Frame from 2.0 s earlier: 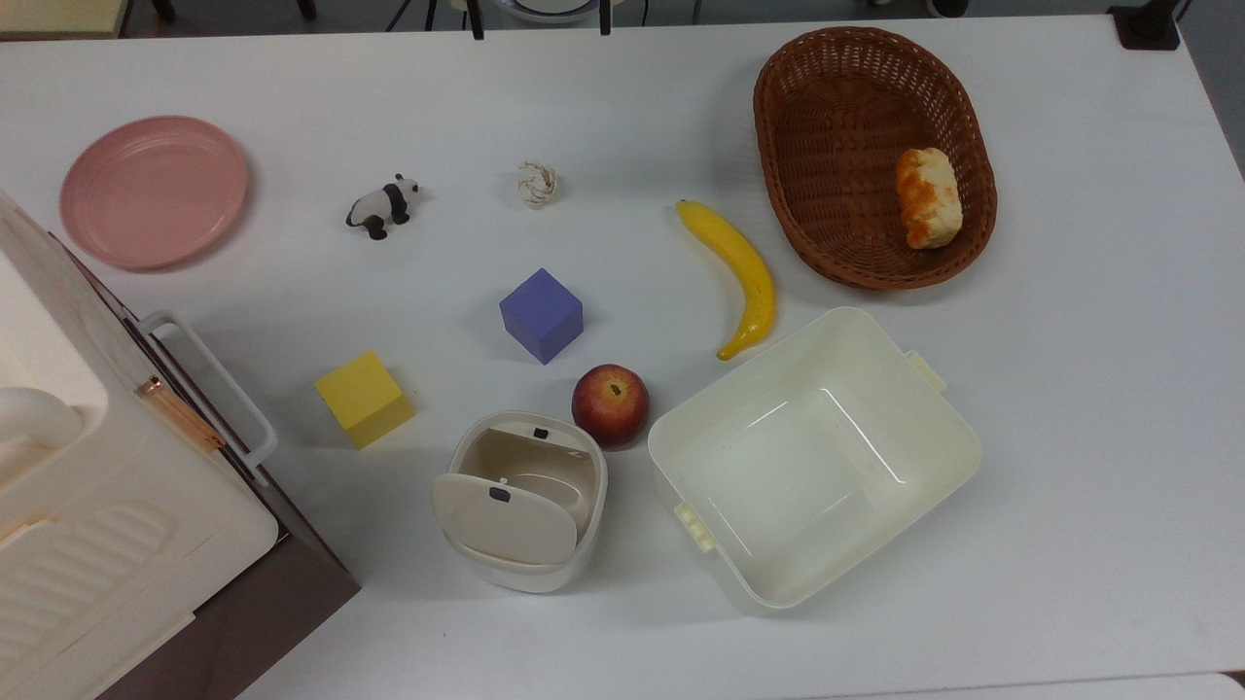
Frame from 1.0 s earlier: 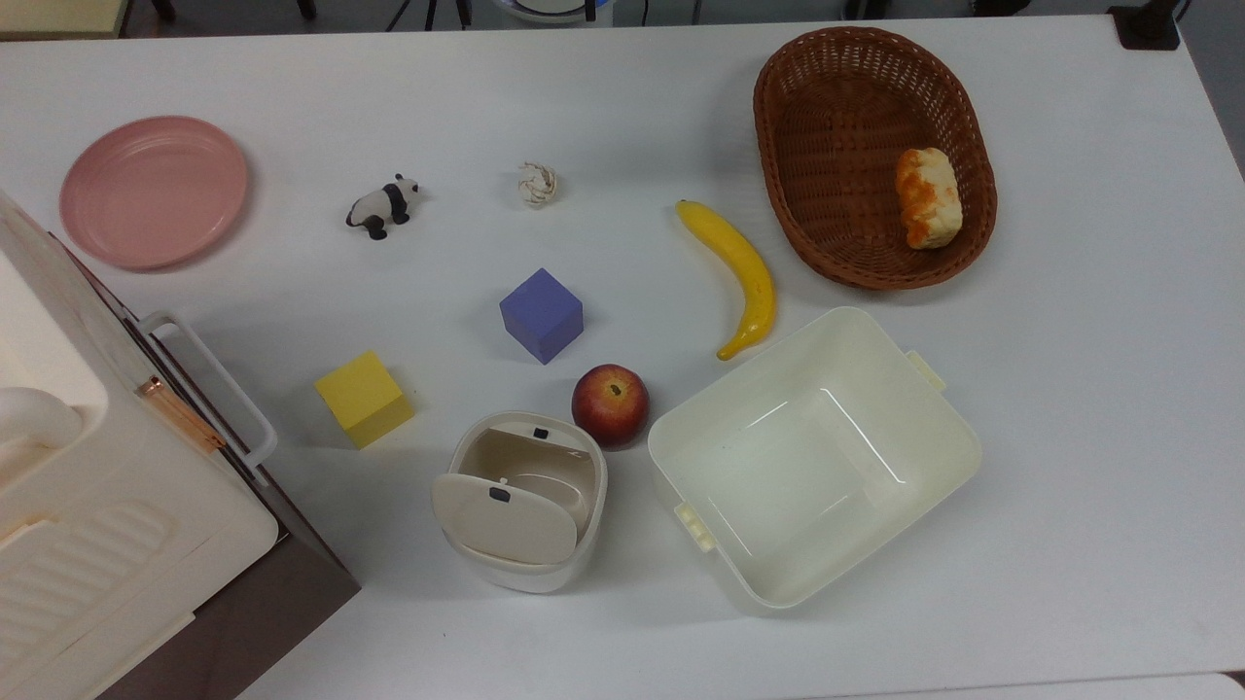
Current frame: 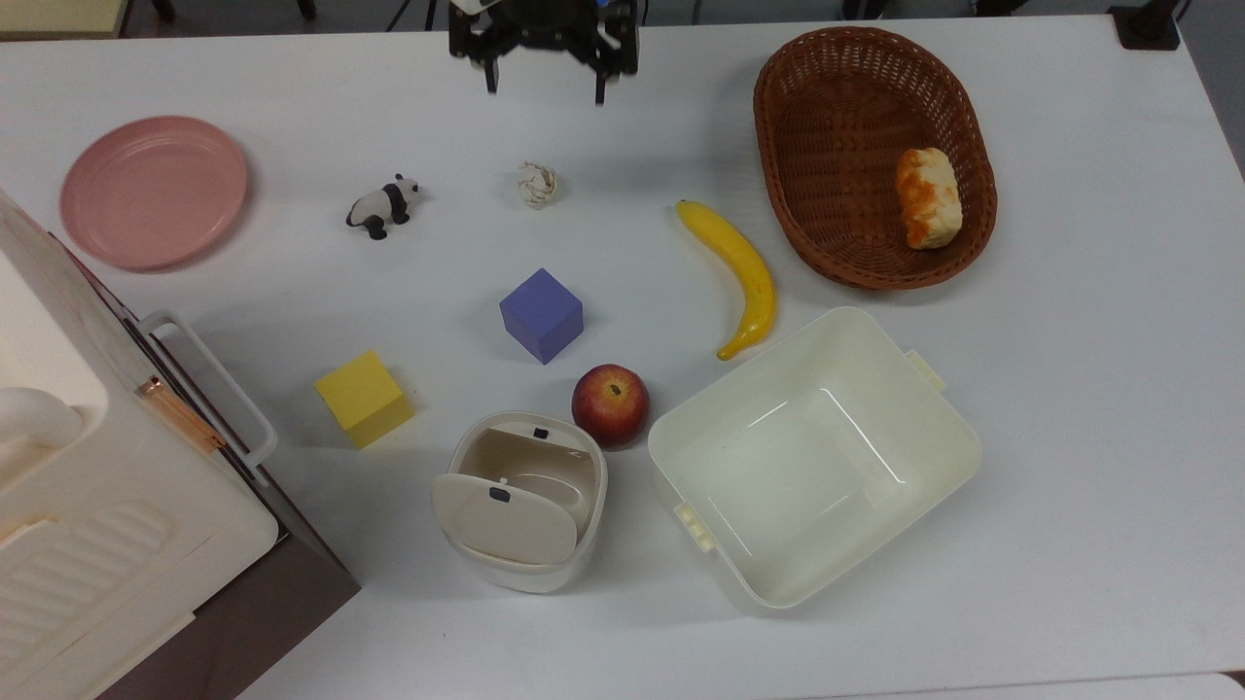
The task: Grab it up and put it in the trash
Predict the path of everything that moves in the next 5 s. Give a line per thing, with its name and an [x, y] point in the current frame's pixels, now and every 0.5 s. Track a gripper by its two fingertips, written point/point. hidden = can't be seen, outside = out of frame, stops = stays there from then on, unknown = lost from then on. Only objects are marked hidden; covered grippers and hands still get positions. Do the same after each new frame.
crumpled paper ball: [537, 185] [537, 185] [537, 185] [537, 185] [537, 185] [532, 185] [521, 186] [521, 190] [506, 191] [491, 201] [494, 260]
gripper: [498, 84]/[596, 94] [497, 95]/[582, 110] [489, 101]/[571, 117] [487, 152]/[566, 166] [485, 166]/[563, 179] [484, 174]/[561, 187] [506, 187]/[539, 192] [514, 192]/[530, 194] [499, 205]/[517, 208] [489, 206]/[502, 209] [493, 266]/[506, 268]

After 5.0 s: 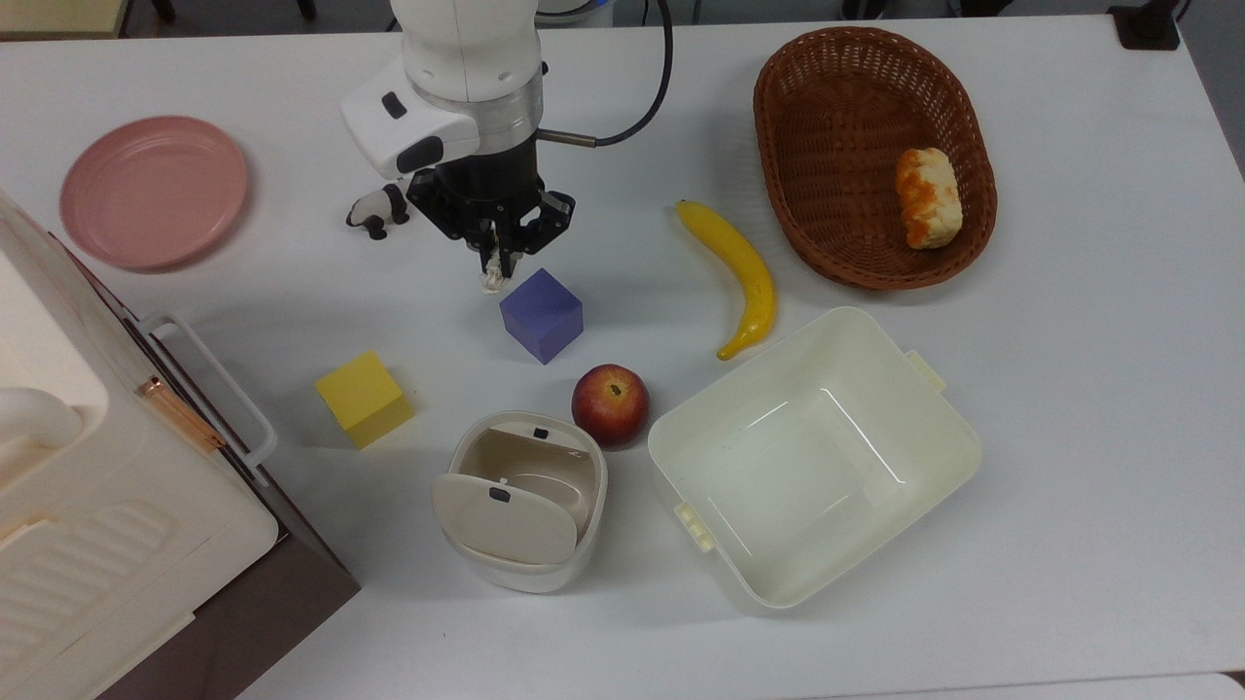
crumpled paper ball: [494, 261] [468, 335] [457, 398] [460, 437] [502, 451] [506, 459] hidden hidden hidden hidden hidden
gripper: [493, 266]/[506, 269] [466, 335]/[480, 338] [454, 400]/[468, 403] [452, 444]/[466, 447] [496, 459]/[511, 461] [502, 467]/[517, 469] [465, 457]/[546, 467] [411, 430]/[516, 448] [305, 254]/[416, 277] [287, 93]/[402, 110] [343, 37]/[455, 45]

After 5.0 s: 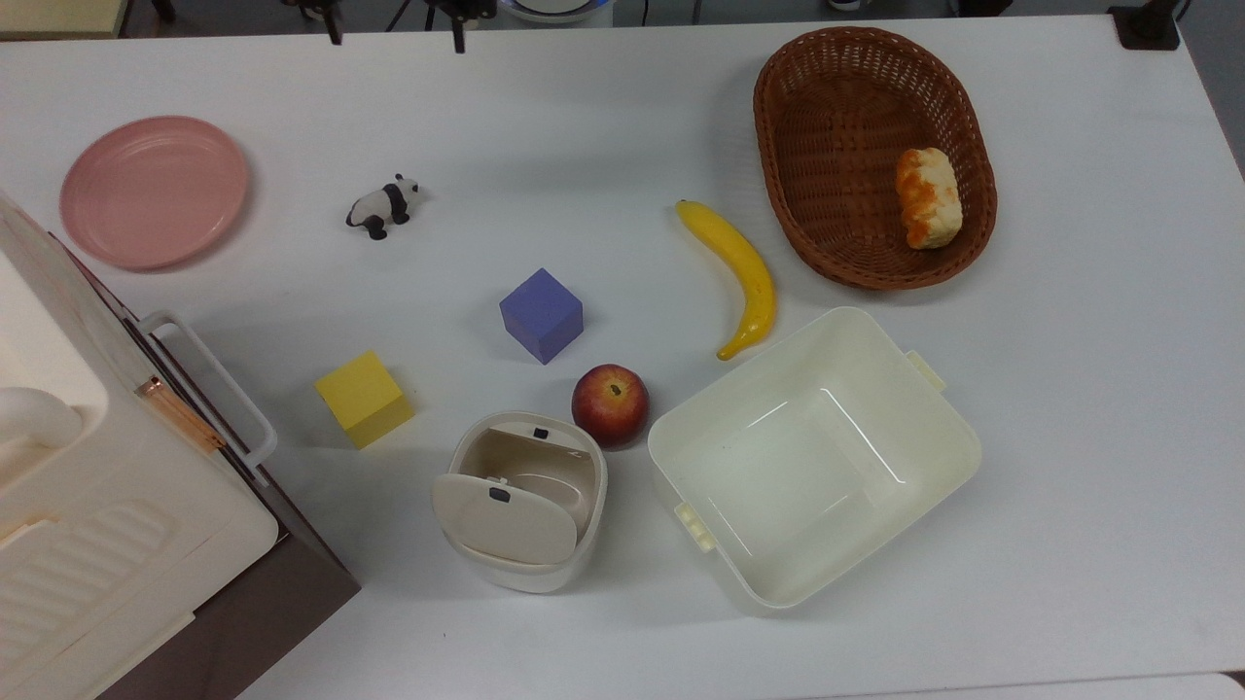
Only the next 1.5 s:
gripper: [344, 38]/[456, 45] [368, 50]/[477, 56] [345, 20]/[456, 27] [353, 15]/[463, 17]

